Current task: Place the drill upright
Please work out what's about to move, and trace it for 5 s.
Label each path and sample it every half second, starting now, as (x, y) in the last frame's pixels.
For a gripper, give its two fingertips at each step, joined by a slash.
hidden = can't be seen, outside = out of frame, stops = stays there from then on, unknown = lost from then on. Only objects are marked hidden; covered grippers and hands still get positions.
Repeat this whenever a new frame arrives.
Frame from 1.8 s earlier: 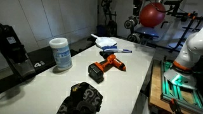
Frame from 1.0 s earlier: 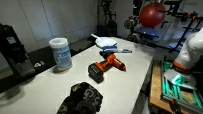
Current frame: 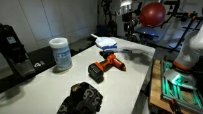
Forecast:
orange and black cordless drill: (106, 67) (106, 67) (106, 67) (106, 67) (106, 67) (106, 67) (106, 67) (106, 66) (107, 66) (109, 65) (112, 64)
gripper: (129, 35)/(127, 37) (129, 34)/(127, 36) (126, 47)/(124, 51) (124, 52)/(122, 56) (122, 53)/(120, 57) (121, 58)/(118, 62) (121, 60)/(118, 64) (119, 61)/(116, 65) (118, 61)/(116, 64) (120, 59)/(118, 62) (125, 49)/(123, 53)

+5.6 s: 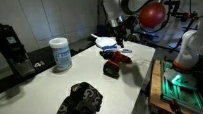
orange and black cordless drill: (116, 63) (116, 63) (116, 63) (116, 63) (116, 63) (116, 63) (117, 63) (117, 62) (121, 59) (123, 54) (125, 50)
gripper: (125, 41)/(123, 47) (123, 42)/(119, 48) (117, 49)/(109, 53) (116, 57)/(106, 59) (120, 58)/(110, 59) (122, 59)/(112, 61) (119, 60)/(114, 61) (119, 60)/(114, 60) (123, 55)/(119, 56) (125, 50)/(122, 51) (127, 45)/(123, 46)

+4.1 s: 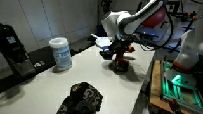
orange and black cordless drill: (122, 58) (124, 53) (125, 49) (127, 45) (126, 45) (126, 45) (125, 45) (124, 45) (122, 45) stops
gripper: (124, 54)/(120, 55) (126, 48)/(122, 50) (127, 44)/(124, 45) (129, 39)/(126, 40) (129, 39)/(126, 40) (128, 41)/(125, 42) (127, 40)/(123, 41) (125, 39)/(122, 40) (122, 39)/(118, 40) stops

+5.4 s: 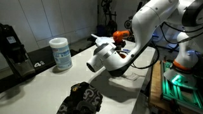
gripper: (123, 40)/(119, 41) (123, 41)/(120, 41) (126, 43)/(118, 44) (124, 46)/(114, 49) (120, 46)/(110, 50) (120, 44)/(109, 49) (121, 45)/(109, 52) (124, 46)/(113, 54) (121, 44)/(111, 53) (124, 39)/(116, 49) (125, 32)/(120, 42)

